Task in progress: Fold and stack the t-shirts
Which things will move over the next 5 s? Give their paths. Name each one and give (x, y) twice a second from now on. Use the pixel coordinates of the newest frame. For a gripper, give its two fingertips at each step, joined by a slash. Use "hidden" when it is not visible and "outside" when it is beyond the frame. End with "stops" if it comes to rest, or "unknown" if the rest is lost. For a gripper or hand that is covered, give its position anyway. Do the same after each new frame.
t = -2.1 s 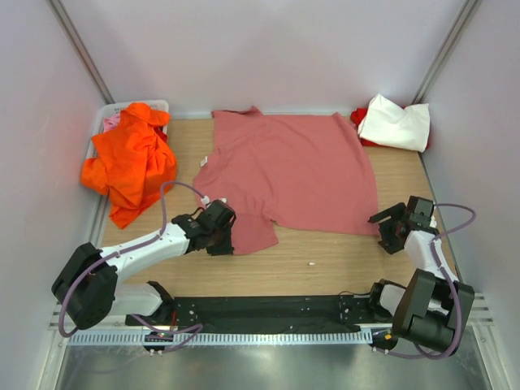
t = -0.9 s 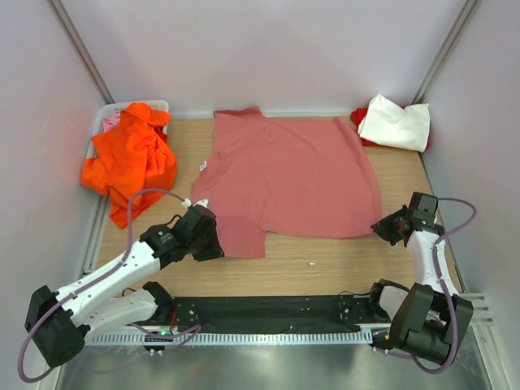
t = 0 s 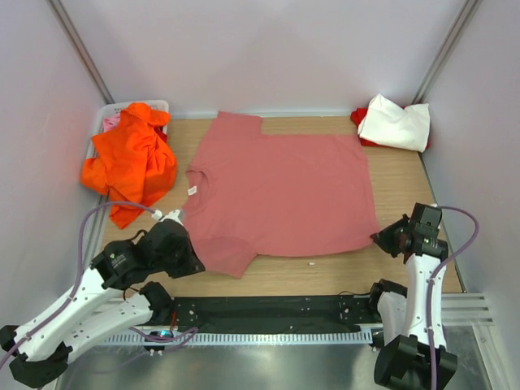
salmon pink t-shirt: (276, 194) (276, 189) (276, 180) (276, 176) (276, 175) (276, 175) (276, 175) (276, 175) (276, 175) (278, 182) (280, 189)
robot's left gripper: (205, 267)/(205, 267) (209, 231)/(209, 231) (209, 191)/(209, 191) (206, 185)/(206, 185) (208, 176)/(208, 176) (196, 177)/(223, 172) (191, 232)/(216, 220) (186, 228)/(208, 213) (193, 223)/(201, 218) (195, 223)/(195, 223) (187, 244)/(205, 231)
robot's right gripper: (372, 236)/(373, 237) (372, 222)/(373, 223) (369, 202)/(369, 203) (367, 196)/(367, 196) (363, 192)/(364, 193) (361, 167)/(378, 183) (356, 208)/(373, 224) (367, 214)/(371, 219) (369, 216)/(369, 216) (376, 220)/(376, 220) (376, 221)/(387, 235)

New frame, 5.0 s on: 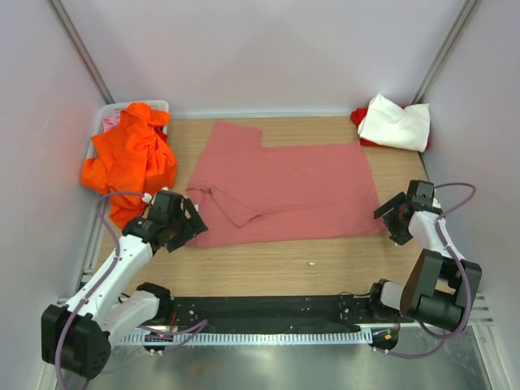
salmon pink t-shirt: (280, 190) (280, 190) (280, 190) (280, 190) (280, 190) (280, 190) (280, 190) (280, 190) (280, 190) (280, 190) (283, 201)
robot's left gripper: (186, 241)/(206, 227) (169, 217)/(196, 208) (163, 217)/(190, 208) (162, 217)/(190, 208) (162, 217)/(189, 208) (162, 217)/(189, 208) (161, 217)/(188, 207) (161, 217)/(188, 208) (165, 220)/(192, 210) (207, 228)/(229, 217) (218, 245)/(240, 236)
robot's right gripper: (376, 218)/(390, 235) (318, 185)/(335, 192) (236, 217)/(247, 214) (232, 223)/(241, 220) (237, 227)/(246, 223) (240, 222)/(241, 222) (240, 206)/(241, 206) (255, 193)/(259, 192) (277, 190)/(298, 188) (306, 214)/(326, 218) (313, 227)/(331, 233)

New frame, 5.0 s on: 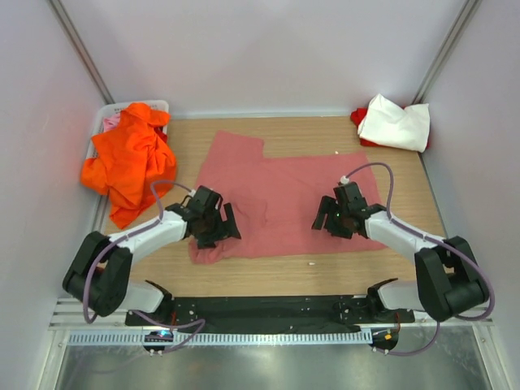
salmon pink t-shirt: (284, 202) (286, 211) (286, 212) (286, 212) (286, 212) (286, 212) (287, 214) (288, 216) stops
robot's left gripper: (218, 245)/(240, 236) (206, 218)/(233, 208) (212, 136)/(233, 128) (212, 142)/(227, 133) (228, 142)/(229, 141) (222, 136)/(222, 136) (236, 150)/(236, 150) (235, 166)/(235, 166) (235, 166)/(235, 166) (234, 166)/(234, 166) (224, 166)/(224, 166)
robot's right gripper: (313, 227)/(331, 233) (318, 215)/(339, 223) (289, 237)/(307, 235) (285, 238)/(302, 235) (284, 237)/(301, 234) (286, 232)/(305, 230) (341, 135)/(365, 147) (348, 154)/(368, 161) (358, 160)/(370, 164) (364, 161)/(364, 161) (369, 161)/(369, 161)

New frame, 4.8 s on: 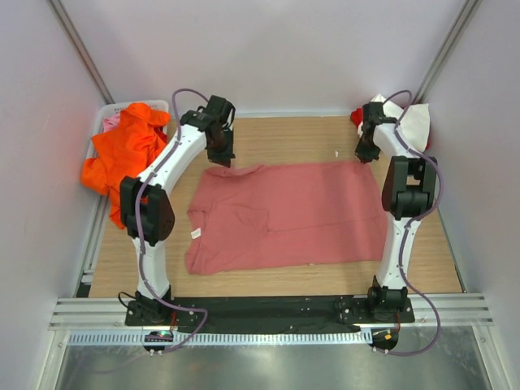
salmon pink t-shirt: (288, 216) (288, 222) (288, 224) (288, 224) (288, 224) (288, 225) (289, 229) (290, 232) (289, 232) (276, 233) (264, 235)
robot's left gripper: (230, 165)/(230, 165) (219, 183)/(219, 183) (211, 207)/(215, 207) (212, 222)/(225, 221) (214, 227)/(223, 228) (216, 220)/(216, 220) (204, 214)/(204, 214) (190, 235)/(200, 235) (192, 237)/(213, 234) (214, 239)/(231, 235) (247, 160)/(263, 157)
robot's right gripper: (364, 161)/(364, 161) (371, 173)/(371, 173) (373, 187)/(373, 187) (372, 187)/(372, 187) (370, 186)/(370, 186) (370, 186)/(370, 186) (373, 190)/(373, 190) (366, 201)/(387, 211) (350, 181)/(375, 193) (324, 210)/(347, 217) (256, 262)/(281, 262)

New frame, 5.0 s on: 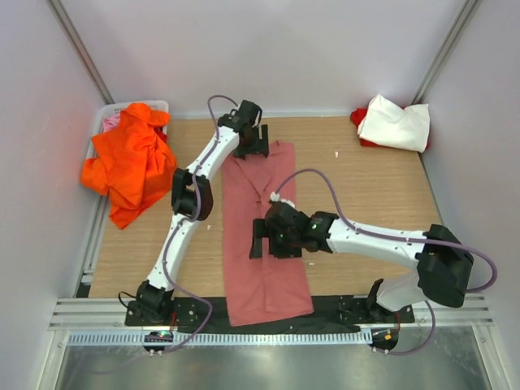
salmon pink t-shirt: (263, 235) (260, 236) (260, 236) (261, 227) (264, 215) (270, 201) stops
robot's left gripper: (249, 158)/(268, 156) (225, 128)/(253, 126) (185, 209)/(214, 208) (177, 217)/(206, 217) (177, 217)/(206, 216) (178, 217)/(207, 217) (193, 231)/(220, 227) (210, 267)/(234, 261) (221, 272)/(242, 266) (229, 276)/(243, 272) (234, 276)/(235, 275)
robot's right gripper: (251, 255)/(277, 254) (274, 178)/(302, 182) (287, 153)/(306, 157) (283, 149)/(285, 150) (287, 132)/(287, 132) (284, 116)/(300, 125) (295, 172)/(319, 181) (296, 253)/(317, 259) (299, 268)/(314, 273) (303, 270)/(309, 272) (306, 271)/(307, 272)

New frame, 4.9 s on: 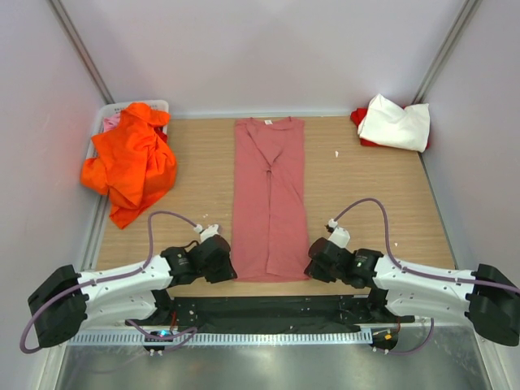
salmon pink t-shirt: (270, 201) (270, 196) (270, 186) (271, 173) (270, 169) (270, 168) (270, 168) (270, 168) (270, 168) (270, 168) (271, 178)
robot's left gripper: (233, 276)/(236, 275) (236, 273)/(236, 273) (242, 228)/(242, 228) (239, 189)/(239, 189) (239, 173)/(239, 173) (232, 148)/(248, 142) (215, 172)/(235, 164) (222, 222)/(240, 214) (229, 217)/(243, 210) (241, 218)/(241, 218) (239, 231)/(239, 231)
robot's right gripper: (305, 272)/(308, 272) (309, 270)/(310, 270) (307, 219)/(307, 219) (308, 187)/(309, 187) (303, 171)/(303, 171) (292, 142)/(312, 147) (303, 181)/(323, 187) (300, 211)/(315, 217) (301, 211)/(304, 213) (302, 212)/(302, 212) (309, 222)/(309, 223)

